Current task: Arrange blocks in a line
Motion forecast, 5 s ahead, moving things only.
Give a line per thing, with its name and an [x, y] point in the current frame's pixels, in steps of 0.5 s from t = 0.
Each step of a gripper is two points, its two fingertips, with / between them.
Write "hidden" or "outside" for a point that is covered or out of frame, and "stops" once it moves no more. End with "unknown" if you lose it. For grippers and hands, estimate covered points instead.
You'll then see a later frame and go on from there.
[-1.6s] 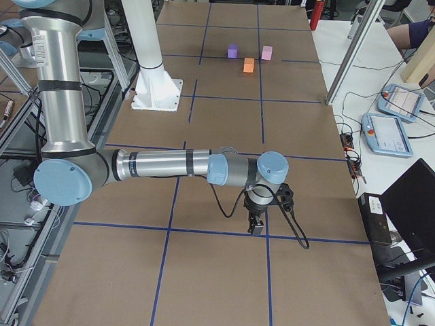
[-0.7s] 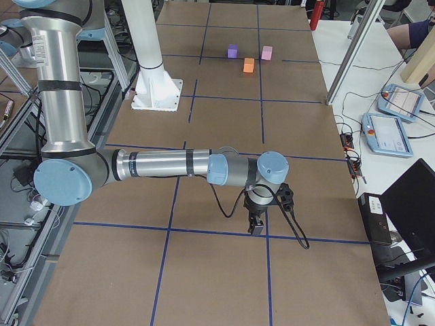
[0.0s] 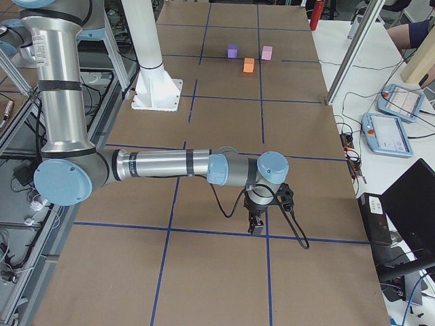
left gripper: outside outside outside [251, 46]/[252, 42] [249, 54]/[250, 49] [248, 59]/[249, 55] [248, 62]/[249, 58] [248, 65]/[249, 60] stops

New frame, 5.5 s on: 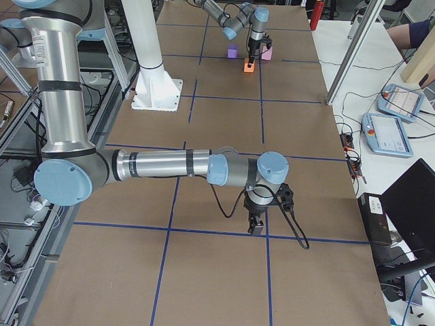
orange block: [249, 65] [251, 57] [252, 48] [253, 47] [252, 48] [251, 49] stops
left gripper: [249, 67]/[250, 63] [251, 59]/[252, 54] [252, 50]/[253, 46] [253, 49]/[253, 44] [252, 50]/[253, 46] [252, 51]/[252, 47] [251, 52]/[252, 48] [251, 53]/[251, 49] [250, 52]/[251, 48] [251, 51]/[251, 46] [252, 44]/[253, 39]

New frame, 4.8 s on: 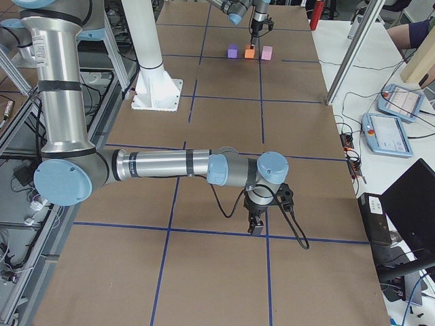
left gripper: [251, 49]/[252, 44] [253, 36]/[253, 32] [254, 23]/[255, 19] [250, 16]/[251, 12] [245, 11]/[245, 7] outside outside outside outside outside outside

